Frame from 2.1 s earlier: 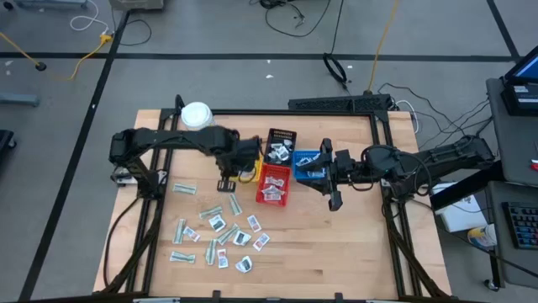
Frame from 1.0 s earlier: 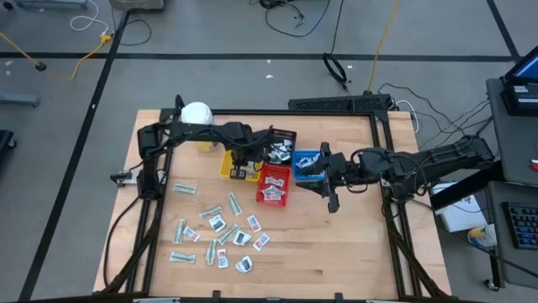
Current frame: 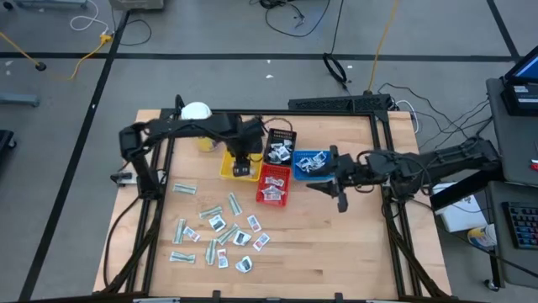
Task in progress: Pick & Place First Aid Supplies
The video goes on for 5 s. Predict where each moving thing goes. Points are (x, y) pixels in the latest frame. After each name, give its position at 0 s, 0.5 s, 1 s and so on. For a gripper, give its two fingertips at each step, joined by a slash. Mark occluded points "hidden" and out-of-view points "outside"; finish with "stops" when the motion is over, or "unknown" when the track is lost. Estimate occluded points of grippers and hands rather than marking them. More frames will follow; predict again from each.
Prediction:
robot's left gripper: (247, 157)/(247, 166) (258, 157)/(257, 166) (247, 152)/(246, 163) (233, 138)/(234, 149) (230, 149)/(231, 158) (199, 174)/(200, 183) (208, 191)/(213, 200) (234, 223)/(240, 231) (241, 235)/(248, 243) (243, 239)/(249, 246) (243, 241)/(243, 241)
robot's right gripper: (306, 183)/(305, 174) (330, 188)/(329, 181) (334, 193)/(333, 186) (337, 186)/(336, 180) (336, 175)/(337, 169) stops

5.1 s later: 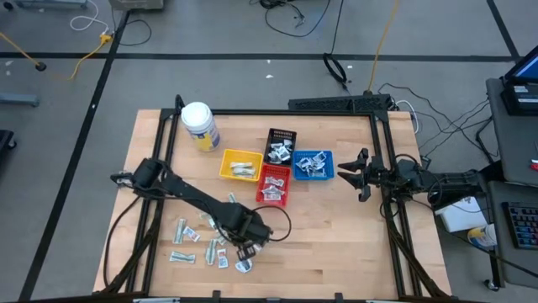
robot's left gripper: (240, 238)/(241, 238) (230, 222)/(230, 222) (236, 186)/(236, 186) (239, 156)/(239, 156) (261, 144)/(261, 144) (277, 143)/(277, 143) (276, 148)/(275, 150) (272, 139)/(272, 149) (261, 149)/(262, 159) (264, 177)/(263, 187) (256, 225)/(251, 237)

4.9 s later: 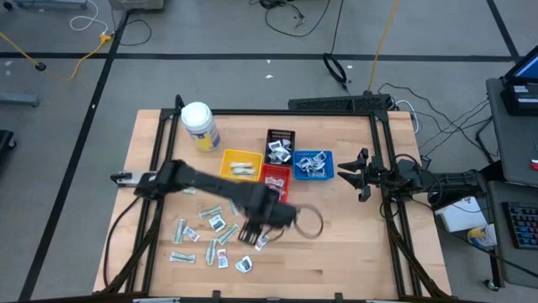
robot's left gripper: (259, 216)/(254, 227) (247, 249)/(241, 262) (249, 263)/(244, 276) (248, 263)/(244, 275) (250, 264)/(248, 271) (247, 255)/(246, 255) (245, 230)/(245, 230) (256, 187)/(256, 188) (252, 160)/(252, 160) (265, 150)/(265, 150) (276, 147)/(276, 148)

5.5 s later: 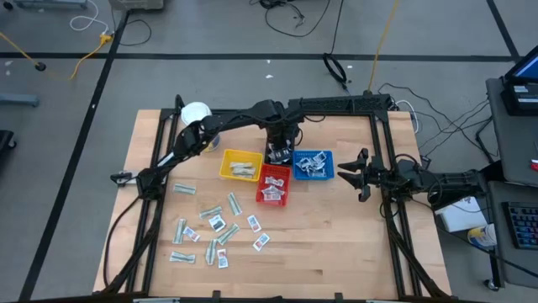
robot's left gripper: (280, 147)/(281, 149) (276, 142)/(281, 153) (260, 142)/(270, 149) (261, 153)/(270, 160) (242, 184)/(252, 191) (216, 206)/(226, 213) (214, 216)/(223, 223) (214, 220)/(224, 228) (218, 223)/(222, 227) (222, 225)/(222, 225) (219, 221)/(219, 221)

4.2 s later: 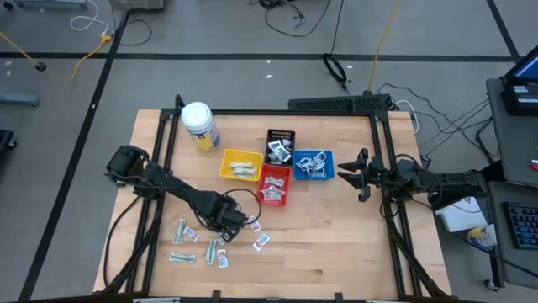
robot's left gripper: (220, 225)/(220, 226) (222, 224)/(222, 224) (218, 220)/(218, 220) (224, 206)/(224, 206) (231, 170)/(231, 170) (236, 160)/(236, 160) (261, 147)/(261, 147) (280, 138)/(280, 139) (280, 143)/(283, 147) (272, 142)/(277, 151) (253, 156)/(257, 165)

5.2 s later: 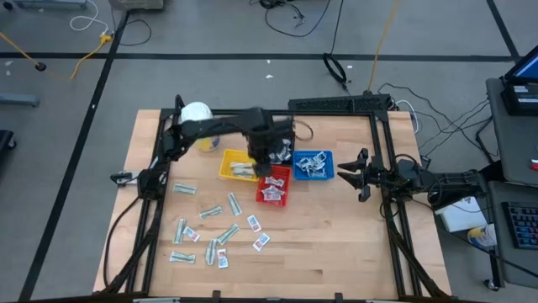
robot's left gripper: (257, 163)/(260, 173) (259, 196)/(260, 208) (256, 230)/(255, 244) (260, 237)/(263, 249) (262, 238)/(267, 250) (262, 240)/(264, 245) (266, 247)/(266, 247) (266, 239)/(267, 243) (259, 229)/(261, 236) (259, 231)/(260, 237) (258, 236)/(258, 237)

